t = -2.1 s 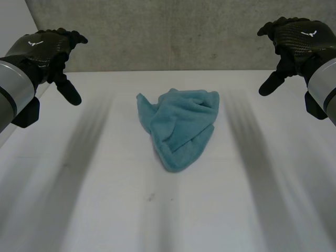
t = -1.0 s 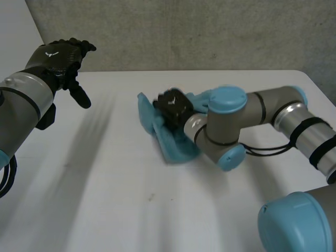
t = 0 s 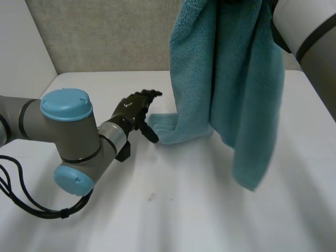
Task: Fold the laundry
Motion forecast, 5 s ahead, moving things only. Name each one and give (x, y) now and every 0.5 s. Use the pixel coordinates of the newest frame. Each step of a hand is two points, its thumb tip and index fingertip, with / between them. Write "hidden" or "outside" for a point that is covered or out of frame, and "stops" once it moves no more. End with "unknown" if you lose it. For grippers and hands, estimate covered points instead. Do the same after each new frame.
teal towel: (225, 81) (225, 86) (207, 128) (197, 175) (202, 184) (204, 187) (211, 179) (218, 170) (220, 164) (207, 115) (185, 72)
left robot hand: (156, 140)/(161, 94) (176, 143)/(178, 126) (130, 143)/(136, 123) (126, 176)/(137, 147) (117, 166)/(132, 130) (95, 170)/(115, 135) (88, 182)/(110, 156) (90, 176)/(106, 160) (92, 171)/(107, 155) (82, 125)/(90, 111) (61, 83)/(66, 68)
right robot hand: (228, 3)/(219, 0) (229, 19)/(221, 8) (248, 94)/(237, 74) (252, 168)/(229, 140) (258, 174)/(228, 139) (269, 193)/(244, 168) (277, 156)/(264, 139) (291, 142)/(281, 125) (296, 132)/(286, 116) (297, 104)/(290, 85) (295, 98)/(287, 72)

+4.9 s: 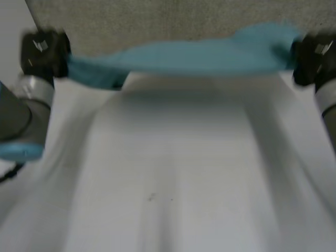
teal towel: (186, 57) (181, 132) (186, 138) (186, 138) (186, 138) (186, 137) (188, 138) (190, 143) (193, 148) (194, 138) (194, 141)
left robot hand: (64, 72)/(68, 58) (53, 123)/(59, 109) (55, 124)/(61, 111) (55, 125)/(61, 111) (55, 125)/(61, 111) (55, 125)/(61, 111) (55, 126)/(62, 111) (59, 129)/(67, 114) (62, 133)/(72, 117) (81, 118)/(89, 102) (85, 115)/(98, 72)
right robot hand: (298, 78)/(294, 57) (282, 178)/(257, 135) (264, 163)/(235, 134) (261, 168)/(236, 144) (263, 167)/(239, 143) (265, 161)/(246, 141) (278, 148)/(266, 136) (301, 140)/(292, 128) (324, 132)/(318, 120) (302, 119)/(295, 104) (302, 120)/(298, 80)

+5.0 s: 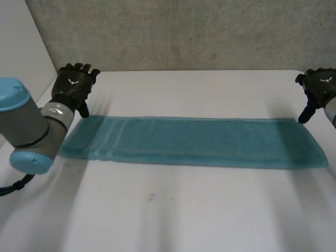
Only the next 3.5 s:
teal towel: (194, 141) (194, 141) (205, 142) (236, 151) (194, 147) (193, 149) (184, 146) (170, 148)
left robot hand: (85, 115)/(98, 72) (83, 150)/(95, 103) (83, 150)/(94, 103) (79, 141)/(89, 91) (80, 136)/(90, 85) (132, 146)/(149, 102) (123, 143)/(139, 97) (106, 123)/(118, 72)
right robot hand: (302, 120)/(298, 80) (314, 165)/(306, 140) (335, 157)/(333, 144) (334, 104)/(331, 92) (142, 159)/(128, 143) (222, 174)/(212, 148) (220, 146)/(209, 122) (177, 126)/(162, 87)

